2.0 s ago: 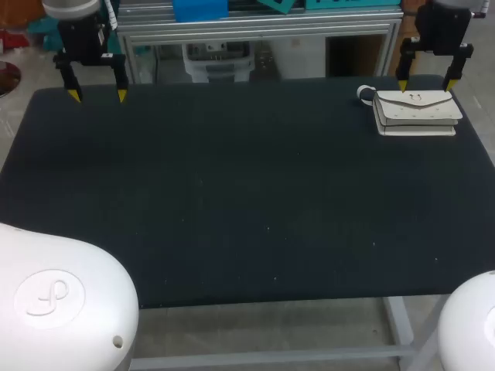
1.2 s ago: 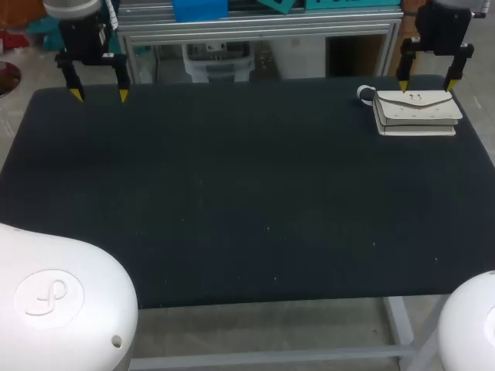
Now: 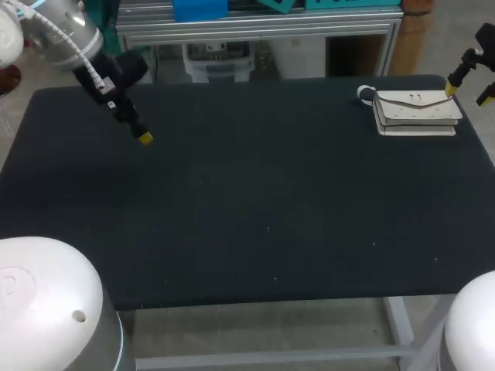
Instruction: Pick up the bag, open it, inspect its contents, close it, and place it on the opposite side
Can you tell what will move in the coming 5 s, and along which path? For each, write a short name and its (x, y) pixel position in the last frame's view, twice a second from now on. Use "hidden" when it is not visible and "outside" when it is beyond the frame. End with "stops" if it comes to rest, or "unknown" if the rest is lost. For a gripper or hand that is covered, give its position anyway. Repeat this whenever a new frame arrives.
white handbag: (416, 112) (416, 112) (416, 112) (416, 112) (416, 112) (404, 114) (390, 120) (375, 128) (349, 139) (312, 156) (282, 172)
robot's left gripper: (140, 125) (147, 134) (153, 137) stops
robot's right gripper: (467, 97) (467, 100) (470, 103) (467, 107) (457, 104) (444, 104) (423, 110) (406, 120) (395, 123) (351, 138) (323, 157)

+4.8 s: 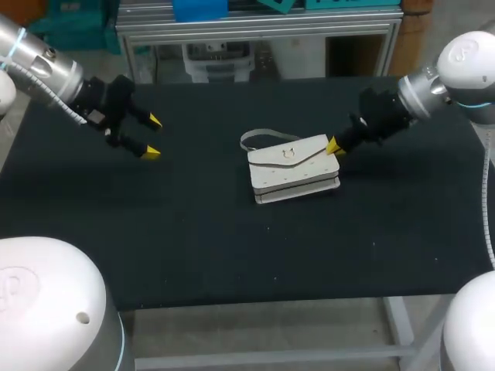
white handbag: (293, 168) (265, 179) (256, 183) (250, 186) stops
robot's left gripper: (154, 138) (154, 138) (154, 138) (154, 138) (154, 138) (154, 138) (154, 138) (172, 143) (180, 147) (189, 150) (193, 152)
robot's right gripper: (334, 150) (307, 163) (297, 169) (292, 173) (298, 173) (310, 149) (308, 149) (291, 160) (292, 173) (280, 182) (278, 186)

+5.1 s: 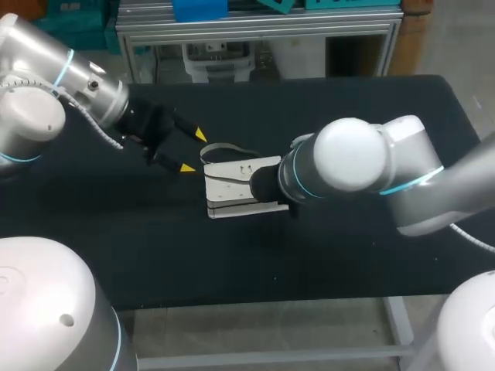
white handbag: (247, 186) (246, 185) (246, 184) (241, 184) (238, 183) (237, 182) (235, 180) (234, 180) (234, 181) (234, 180) (232, 175)
robot's left gripper: (194, 153) (197, 153) (200, 154) (206, 164) (211, 174) (217, 173) (220, 164) (213, 144) (214, 154) (220, 153) (219, 146)
robot's right gripper: (278, 185) (275, 186) (278, 185) (272, 190) (265, 191) stops

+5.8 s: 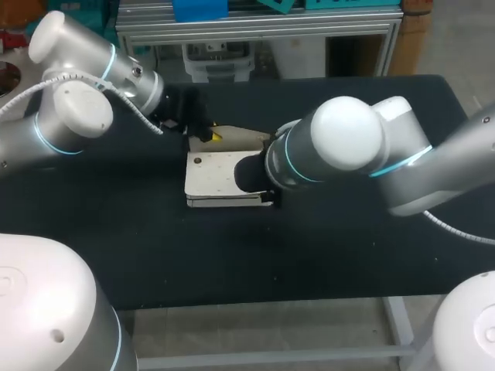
white handbag: (230, 168) (229, 158) (231, 148) (233, 143) (232, 144) (231, 145) stops
robot's left gripper: (217, 135) (214, 119) (211, 110) (215, 106) (218, 108) (216, 103) stops
robot's right gripper: (260, 178) (268, 165) (270, 150) (271, 133) (261, 124) (255, 132) (254, 136) (256, 136) (253, 141) (250, 138) (251, 144)

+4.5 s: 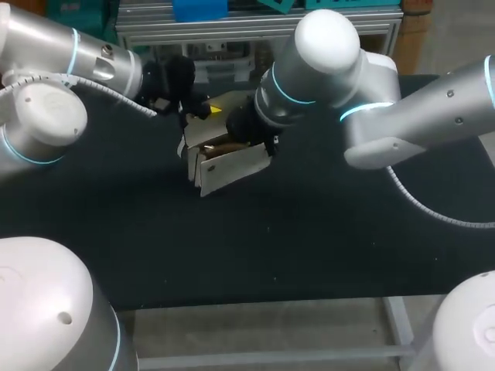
white handbag: (227, 141) (229, 141) (230, 142) (230, 142) (230, 141) (230, 146) (233, 156) (236, 160) (239, 160) (241, 163) (241, 166)
robot's left gripper: (214, 107) (214, 106) (215, 107) (215, 106) (214, 107) (214, 107) (217, 111) (220, 122) (224, 120) (226, 127) (227, 133)
robot's right gripper: (250, 138) (251, 144) (252, 147) (252, 145) (252, 142) (252, 132) (254, 121) (264, 137) (270, 160) (276, 186) (272, 195)

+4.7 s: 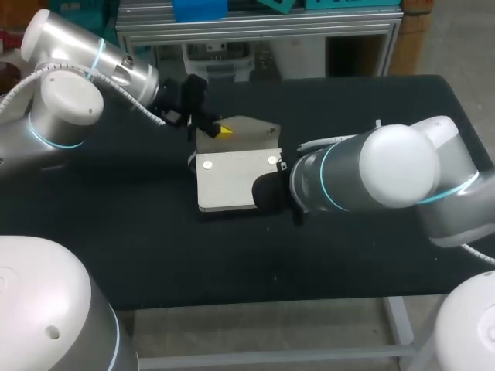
white handbag: (241, 165) (241, 167) (239, 168) (238, 168) (237, 169) (236, 168) (236, 174) (236, 180) (236, 178) (236, 178) (236, 182)
robot's left gripper: (226, 129) (227, 132) (226, 134) (227, 134) (226, 136) (225, 136) (222, 147) (223, 160) (220, 157) (219, 150) (220, 168)
robot's right gripper: (275, 189) (274, 199) (278, 195) (268, 190) (264, 185) stops

